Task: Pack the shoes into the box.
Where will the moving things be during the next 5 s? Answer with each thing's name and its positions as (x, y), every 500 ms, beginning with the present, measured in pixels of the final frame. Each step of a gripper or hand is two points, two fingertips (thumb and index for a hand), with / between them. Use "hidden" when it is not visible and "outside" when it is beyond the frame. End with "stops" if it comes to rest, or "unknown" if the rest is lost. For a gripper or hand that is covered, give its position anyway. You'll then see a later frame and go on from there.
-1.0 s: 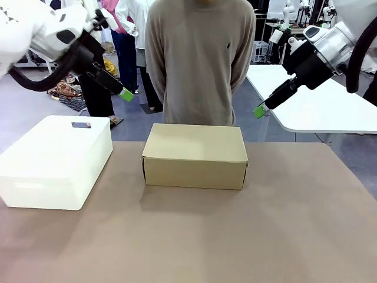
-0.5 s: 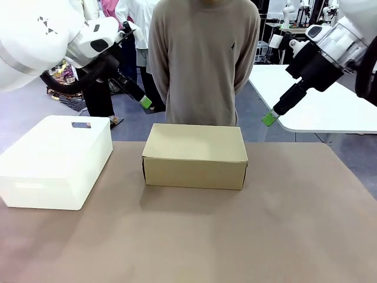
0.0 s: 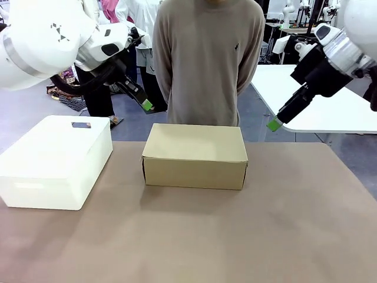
robot's left gripper: (151, 108)/(146, 105) (150, 106)/(150, 106) (150, 107)/(150, 107) (163, 115)/(163, 115) (172, 123)/(172, 123) (182, 126)/(182, 126) (189, 124)/(189, 124) (190, 127)/(190, 127) (190, 133)/(190, 133) (188, 136)/(188, 136) (189, 132)/(188, 132)
robot's right gripper: (281, 116)/(269, 128) (281, 117)/(269, 129) (281, 115)/(270, 127) (293, 101)/(274, 115) (295, 95)/(274, 110) stops

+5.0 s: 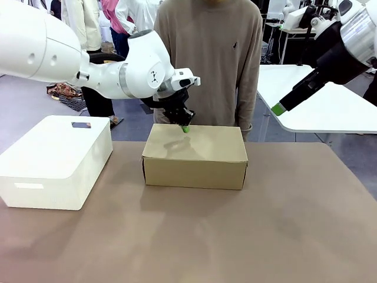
brown cardboard shoebox: (195, 156) (195, 156) (195, 156) (195, 156) (202, 153) (214, 148) (254, 134) (310, 97) (308, 103) stops
hand on the left: outside outside outside (142, 135)/(138, 137) (150, 130)/(146, 137) (164, 122)/(161, 136) (205, 113)/(207, 136) (289, 93)/(300, 110) (299, 108)/(310, 116) (224, 136)/(224, 144) (192, 147)/(187, 156)
hand on the right: outside outside outside (279, 137)/(282, 140) (271, 131)/(276, 136) (258, 120)/(265, 129) (269, 98)/(277, 106) (285, 71)/(292, 78) (282, 75)/(284, 85) outside outside
robot's left gripper: (189, 132)/(188, 132) (191, 115)/(191, 115) (191, 117)/(191, 117) (191, 116)/(191, 116) (177, 101)/(177, 100) (168, 98)/(162, 96) (161, 91)/(145, 84) (147, 88)/(128, 79) stops

